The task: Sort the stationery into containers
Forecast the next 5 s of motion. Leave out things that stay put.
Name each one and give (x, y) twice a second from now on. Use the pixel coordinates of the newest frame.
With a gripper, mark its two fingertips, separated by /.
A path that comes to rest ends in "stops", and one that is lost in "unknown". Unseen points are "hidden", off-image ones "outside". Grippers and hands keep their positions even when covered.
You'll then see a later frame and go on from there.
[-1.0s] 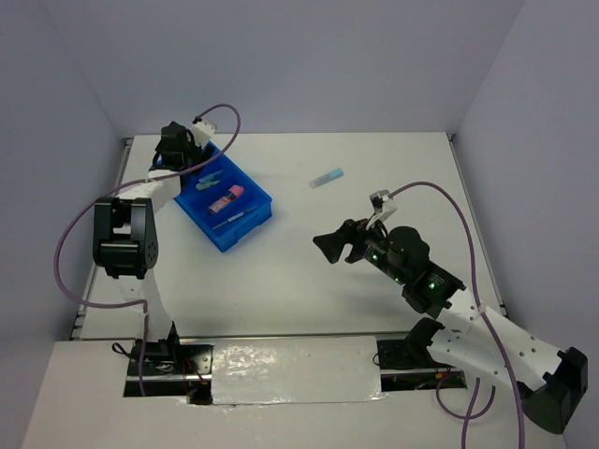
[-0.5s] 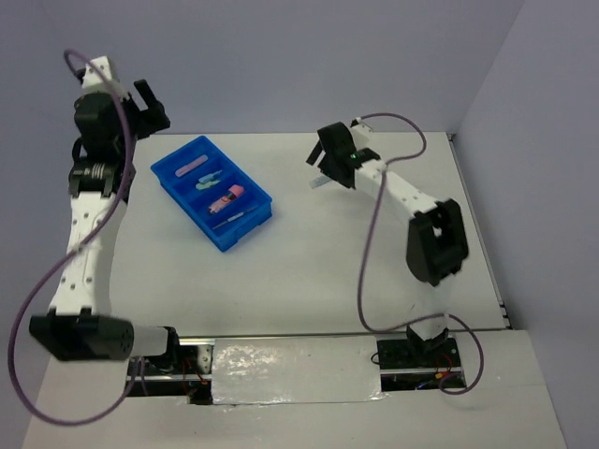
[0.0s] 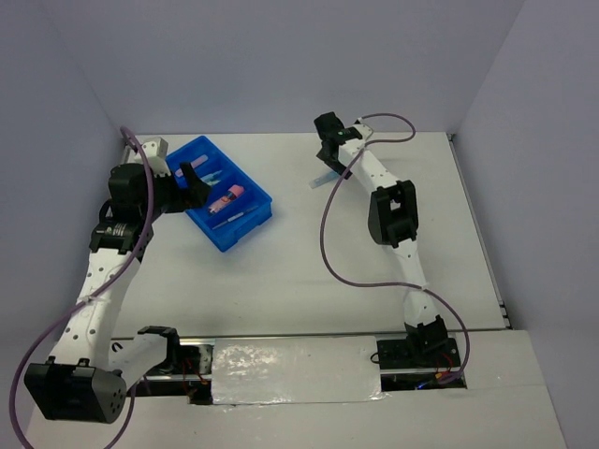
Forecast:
light blue highlighter: (326, 178) (329, 180) (335, 188) (341, 225) (316, 227) (303, 230) (293, 203) hidden hidden (195, 168) (195, 168)
robot's left gripper: (180, 190)/(209, 187) (187, 188)/(215, 186) (191, 188)/(218, 188) (227, 204)/(251, 206) (293, 243)/(312, 247) (304, 232)/(314, 235) (305, 226)/(309, 227) (242, 162)/(246, 165) (195, 150)/(198, 153) (179, 152)/(185, 157) (176, 149)/(193, 161)
robot's right gripper: (329, 162)/(346, 175) (328, 168)/(341, 176) (336, 174)/(342, 177) (341, 218)/(347, 219) (309, 206)/(316, 207) (301, 212)/(308, 212) (306, 209)/(335, 212) (369, 221)/(393, 218) (343, 243)/(367, 234) (332, 243)/(356, 234) (331, 243)/(354, 233)

